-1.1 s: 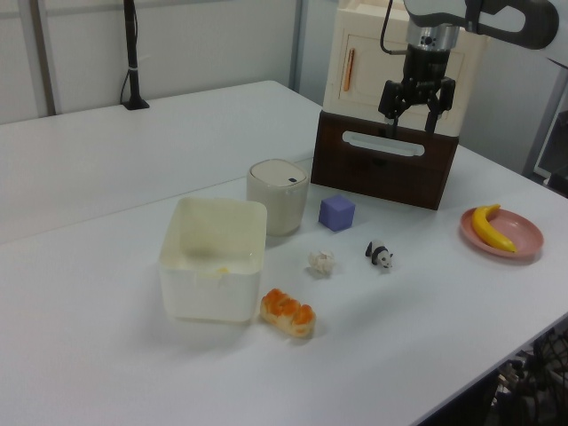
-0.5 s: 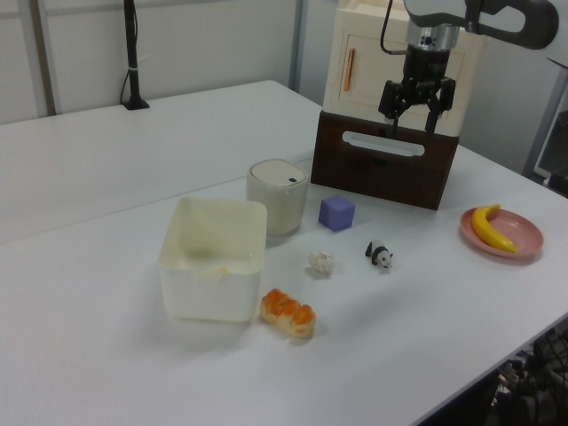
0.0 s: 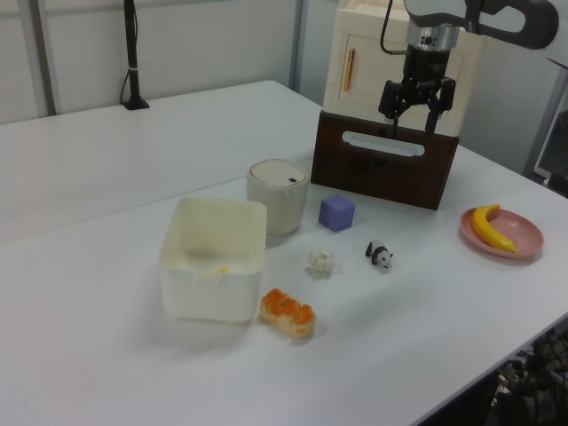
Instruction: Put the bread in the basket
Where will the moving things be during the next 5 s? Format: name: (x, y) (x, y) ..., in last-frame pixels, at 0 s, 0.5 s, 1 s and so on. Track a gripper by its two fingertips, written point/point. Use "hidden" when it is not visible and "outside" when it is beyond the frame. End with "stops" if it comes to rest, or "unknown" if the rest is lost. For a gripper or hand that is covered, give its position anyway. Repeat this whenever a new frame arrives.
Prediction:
bread roll with orange topping: (288, 313) (288, 313) (288, 313) (288, 313) (288, 313) (288, 313) (288, 313) (290, 310) (299, 281) (304, 193) (270, 200)
gripper: (429, 131)/(393, 136) (429, 131)/(393, 136) (424, 135)/(388, 141) (397, 168)/(366, 178) (368, 215)/(342, 231) (332, 256)/(307, 276) (312, 295)/(286, 319) (309, 309)/(291, 327) (317, 287)/(302, 302) (330, 179)/(311, 189) (296, 173)/(257, 179)

